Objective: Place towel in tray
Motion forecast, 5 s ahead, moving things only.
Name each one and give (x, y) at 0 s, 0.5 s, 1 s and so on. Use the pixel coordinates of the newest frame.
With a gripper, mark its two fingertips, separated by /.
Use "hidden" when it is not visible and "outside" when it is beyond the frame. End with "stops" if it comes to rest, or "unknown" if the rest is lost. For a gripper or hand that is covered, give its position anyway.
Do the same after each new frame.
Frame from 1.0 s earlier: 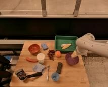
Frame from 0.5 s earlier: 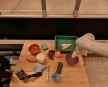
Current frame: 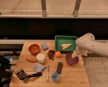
robot's right gripper: (73, 56)/(86, 54) (73, 56)/(86, 54) (73, 56)/(85, 54) (63, 56)/(74, 51) (52, 59)/(62, 52) (52, 59)/(62, 52) (42, 65)/(52, 57) (37, 69)/(46, 61) (36, 70)/(45, 62) (38, 70)/(44, 65) (42, 67)/(43, 66)

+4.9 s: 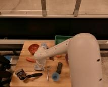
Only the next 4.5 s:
light blue towel: (40, 67) (43, 63) (50, 54) (58, 46) (66, 40) (68, 40) (71, 41) (74, 43) (74, 45) (72, 48)
white paper cup: hidden (42, 57) (44, 55) (44, 53) stops
robot's right gripper: (41, 68)/(43, 67) (45, 63)/(46, 62) (53, 55)/(53, 55) (60, 46)/(61, 45) (67, 41)/(68, 41) (70, 41)/(70, 41) (73, 41)/(74, 41) (73, 42)/(80, 43) (72, 44)/(80, 46) (71, 44)/(80, 46)

